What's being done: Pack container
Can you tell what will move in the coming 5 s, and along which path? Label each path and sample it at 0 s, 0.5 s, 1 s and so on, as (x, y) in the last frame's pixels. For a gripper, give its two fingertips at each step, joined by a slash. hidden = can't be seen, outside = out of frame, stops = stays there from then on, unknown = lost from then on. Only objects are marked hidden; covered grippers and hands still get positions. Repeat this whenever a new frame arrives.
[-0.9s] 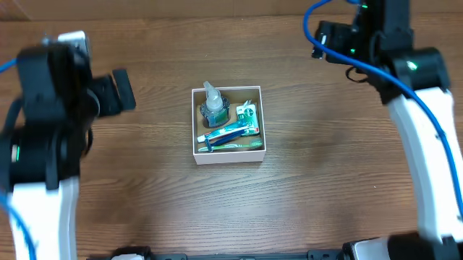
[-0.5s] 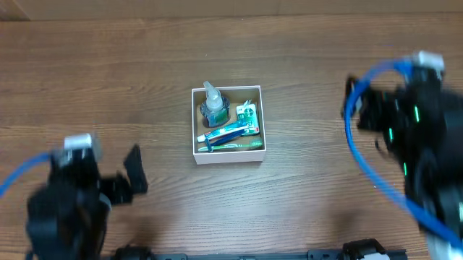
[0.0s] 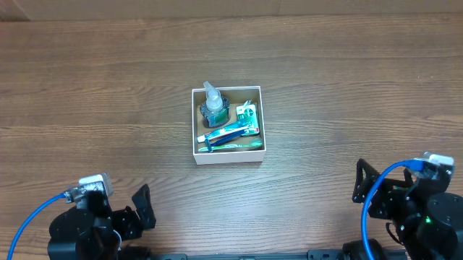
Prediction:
robot's left gripper: (103, 197)/(146, 187) (104, 199)/(147, 190) (105, 200)/(148, 190) (105, 200)/(148, 190) (105, 199)/(148, 190) (105, 199)/(148, 190) (104, 193)/(147, 184) (113, 159)/(155, 158) (116, 145)/(159, 149) (119, 151)/(160, 154) (119, 151)/(160, 154)
robot's right gripper: (359, 163)/(405, 171) (354, 162)/(398, 170) (336, 158)/(378, 155) (326, 147)/(371, 138) (316, 153)/(356, 142) stops

